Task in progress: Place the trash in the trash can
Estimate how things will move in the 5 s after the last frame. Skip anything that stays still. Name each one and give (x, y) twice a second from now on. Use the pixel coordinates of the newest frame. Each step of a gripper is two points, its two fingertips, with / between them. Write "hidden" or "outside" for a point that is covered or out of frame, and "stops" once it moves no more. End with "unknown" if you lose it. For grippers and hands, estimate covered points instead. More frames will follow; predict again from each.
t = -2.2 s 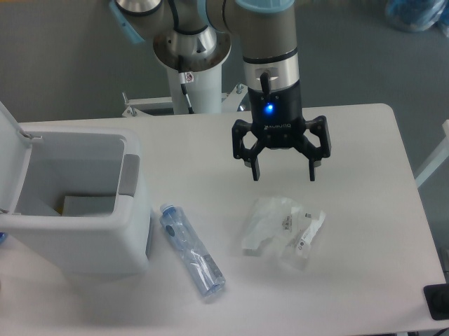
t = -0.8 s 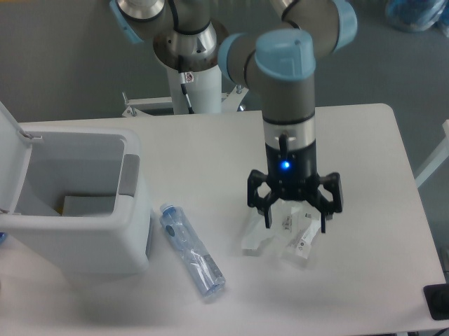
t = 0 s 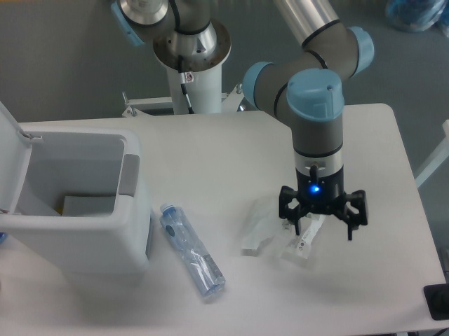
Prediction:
white plastic wrapper: (281, 227) (281, 227) (281, 227) (281, 227) (281, 227) (281, 227) (281, 227) (278, 228) (272, 234) (268, 237) (270, 233)
gripper: (350, 234)/(303, 230) (362, 204)/(319, 207) (347, 215)/(308, 214) (333, 223)/(296, 220) (326, 234)/(288, 230) (322, 242)/(285, 235) (320, 241)/(283, 235) (310, 243)/(286, 239) (300, 241)/(285, 238) (291, 238)/(291, 238) (294, 230)/(294, 230)

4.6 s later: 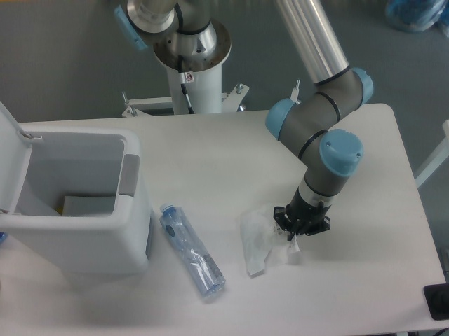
white plastic wrapper: (267, 237) (271, 232) (243, 204) (214, 176) (151, 154) (94, 155) (60, 165) (50, 184) (46, 192) (62, 198) (79, 204)
gripper: (291, 238)/(291, 238) (295, 226)/(295, 226) (308, 208)/(308, 208) (266, 170)/(266, 170) (171, 142)/(171, 142) (108, 147)/(108, 147) (84, 165)/(84, 165) (70, 182)/(70, 182) (65, 180)/(64, 180) (75, 172)/(38, 147) (103, 157)/(55, 131)

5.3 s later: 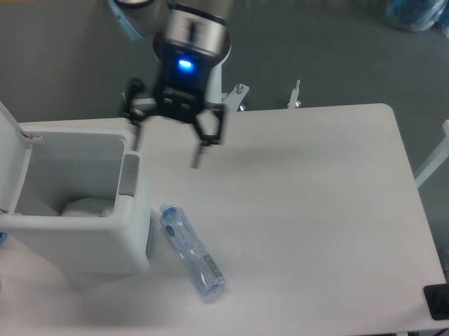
clear plastic bottle: (192, 251) (192, 251) (192, 251) (192, 251) (192, 251) (192, 251) (192, 251) (193, 250) (199, 247) (211, 242) (240, 222)
gripper: (206, 164)/(151, 150) (286, 194)/(244, 200) (282, 236)/(245, 250) (263, 262)/(226, 274) (250, 272)/(212, 284) (242, 276)/(204, 286) (234, 276)/(196, 286) (227, 276)/(190, 284) (220, 278)/(195, 284) (230, 277)/(204, 284) (275, 247)/(244, 256)

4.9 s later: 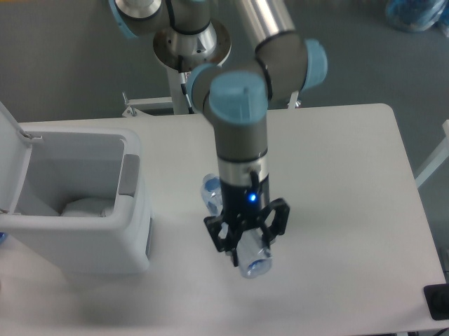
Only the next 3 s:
clear plastic bottle: (236, 225) (254, 212) (192, 187) (121, 190) (68, 195) (73, 204) (62, 208)
gripper: (260, 252)/(231, 260) (290, 229)/(249, 239) (207, 190)/(157, 192) (98, 209)/(48, 204) (79, 217)/(34, 210) (90, 211)/(23, 201) (228, 242)/(154, 241)

